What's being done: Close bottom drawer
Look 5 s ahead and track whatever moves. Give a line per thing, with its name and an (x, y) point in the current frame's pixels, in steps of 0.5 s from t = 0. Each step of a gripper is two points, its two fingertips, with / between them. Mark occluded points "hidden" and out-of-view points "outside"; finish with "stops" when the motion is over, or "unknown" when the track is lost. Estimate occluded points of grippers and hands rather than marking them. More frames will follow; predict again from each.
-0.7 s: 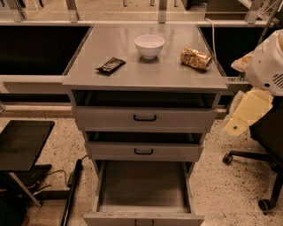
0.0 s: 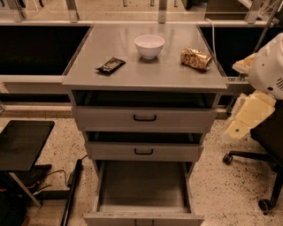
robot gripper with yellow fingers: (233, 66)/(229, 136) (222, 99)/(215, 170) (210, 131)/(201, 204) (196, 167)/(190, 224) (200, 195)/(195, 224) (202, 191)/(195, 224) (202, 192)/(195, 224) (204, 189)/(197, 224) (204, 196)/(196, 224) (202, 207)/(195, 224) (203, 215)/(196, 224)

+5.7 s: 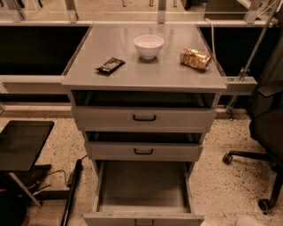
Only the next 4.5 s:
grey drawer with black handle: (144, 194) (144, 194) (144, 194) (144, 190) (144, 181) (144, 172) (144, 163) (144, 161) stops
robot gripper with yellow fingers: (203, 224)/(197, 224) outside outside (186, 220)/(183, 224) (185, 209)/(183, 224) (180, 200)/(180, 224) (178, 193)/(176, 224) (177, 192)/(177, 224) (173, 187)/(173, 218) (169, 181)/(170, 212)

